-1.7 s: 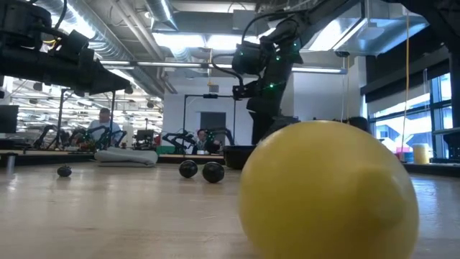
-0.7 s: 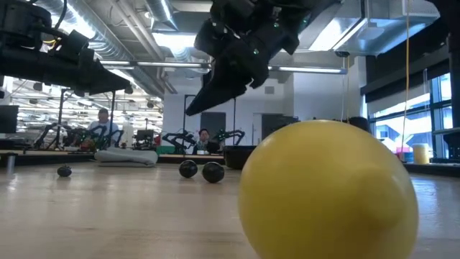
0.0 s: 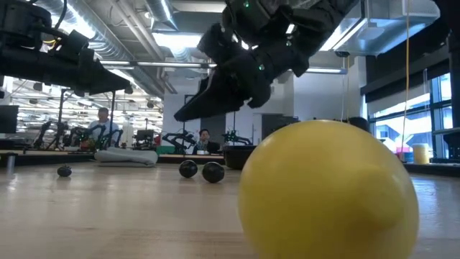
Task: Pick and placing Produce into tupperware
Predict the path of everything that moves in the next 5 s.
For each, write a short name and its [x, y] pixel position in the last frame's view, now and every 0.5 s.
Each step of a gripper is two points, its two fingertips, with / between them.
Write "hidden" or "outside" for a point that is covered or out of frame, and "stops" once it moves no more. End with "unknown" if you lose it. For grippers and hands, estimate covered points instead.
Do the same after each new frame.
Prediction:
dark round grape: [188, 169] [188, 169] [188, 169] [196, 157] [230, 115] [246, 136] hidden hidden hidden hidden hidden
robot's left gripper: [126, 87]/[129, 85] [126, 87]/[129, 85] [126, 87]/[129, 85] [126, 87]/[129, 85] [129, 85]/[130, 82] [129, 77]/[125, 71] [116, 64]/[106, 56] [118, 64]/[109, 58] [120, 66]/[111, 60] stops
robot's right gripper: [181, 119]/[177, 118] [180, 159]/[177, 154] [184, 176]/[181, 171] [187, 160]/[186, 157] [229, 117]/[233, 118] [242, 140]/[246, 141] [240, 140]/[246, 141] [229, 123]/[231, 130] [212, 101]/[203, 108] [196, 141]/[192, 144] [208, 164]/[210, 163]

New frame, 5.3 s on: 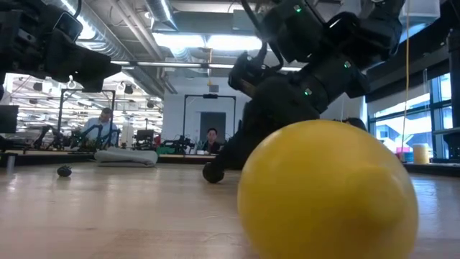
dark round grape: [213, 172] [213, 172] [219, 154] [236, 110] [261, 115] hidden hidden hidden hidden hidden hidden
robot's left gripper: [119, 68]/[111, 62] [120, 69]/[112, 63] [120, 69]/[112, 63] [120, 70]/[112, 64] [120, 70]/[112, 64] [130, 76]/[128, 72] [124, 80]/[128, 78] [118, 83]/[124, 83] stops
robot's right gripper: [213, 169]/[214, 168] [208, 182]/[210, 179] [209, 182]/[210, 180] [225, 126]/[227, 128] [260, 108]/[265, 110] [258, 148]/[263, 148] [246, 131]/[255, 134] [228, 96]/[227, 106] [253, 52]/[234, 70] outside/[254, 39] outside/[232, 65]

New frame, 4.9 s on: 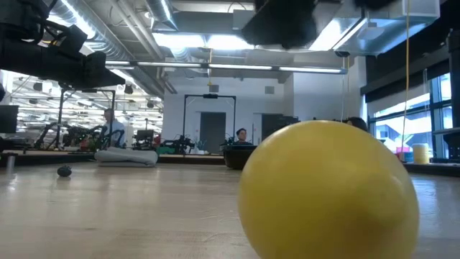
yellow lemon: [328, 200] [328, 200] [262, 203] [236, 204] [230, 202] [225, 201] [221, 199] [222, 169] [232, 53] [263, 86] [295, 124]
robot's right gripper: outside/[245, 40] outside/[231, 186] outside/[252, 213] [353, 232]/[220, 187] outside/[197, 254] outside/[188, 249] outside/[161, 224] outside/[169, 223] [223, 30]/[214, 52] [253, 97]/[258, 101] [290, 135]/[297, 137]

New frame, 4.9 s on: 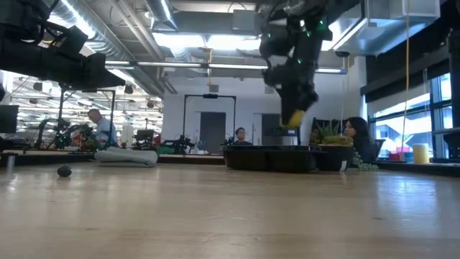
yellow lemon: [293, 119] [303, 147] hidden hidden hidden hidden hidden hidden hidden hidden hidden
robot's left gripper: [118, 85]/[124, 84] [119, 84]/[124, 83] [119, 84]/[124, 83] [123, 80]/[131, 78] [128, 78]/[133, 73] [140, 58]/[133, 51] [121, 98]/[104, 88] [81, 144]/[67, 139] [66, 174]/[51, 177] [70, 174]/[56, 178] [76, 174]/[62, 178]
robot's right gripper: [284, 124]/[290, 127] [290, 152]/[296, 153] [291, 152]/[298, 153] [268, 121]/[277, 124] [218, 67]/[220, 84] [240, 54]/[238, 72] [244, 65]/[242, 81] [249, 78]/[245, 92] stops

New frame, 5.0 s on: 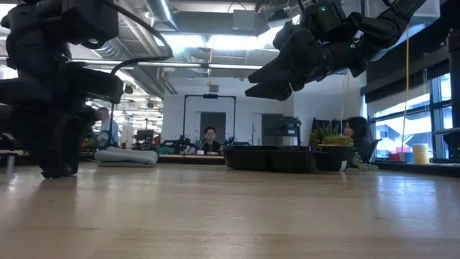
small blackberry: [64, 171] [64, 171] [123, 142] [182, 113] [225, 106] [237, 123] [239, 123] hidden hidden hidden hidden
robot's left gripper: [76, 174]/[62, 178] [68, 176]/[61, 178] [63, 176]/[62, 176] [181, 122]/[181, 122] [236, 92]/[236, 92] [241, 124]/[242, 124] [241, 123]/[242, 124] [242, 121]/[245, 122] [224, 117]/[224, 116] [142, 101]/[141, 99] [88, 104]/[89, 101]
robot's right gripper: [249, 80]/[246, 93] [249, 80]/[246, 93] [250, 82]/[246, 95] [247, 87]/[248, 97] [252, 104]/[257, 111] [253, 105]/[257, 112] [252, 104]/[257, 112] [252, 104]/[257, 112] [252, 98]/[254, 108] [251, 97]/[252, 104] [246, 110]/[247, 114]

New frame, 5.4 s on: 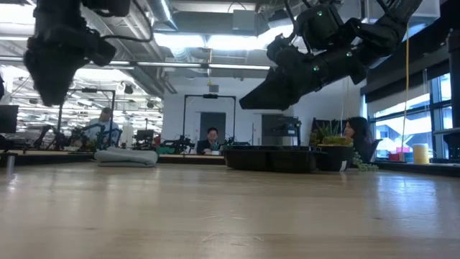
robot's left gripper: [50, 106]/[59, 104] [29, 113]/[39, 112] [27, 113]/[45, 112] [9, 112]/[28, 117] [11, 128]/outside outside outside outside outside outside outside

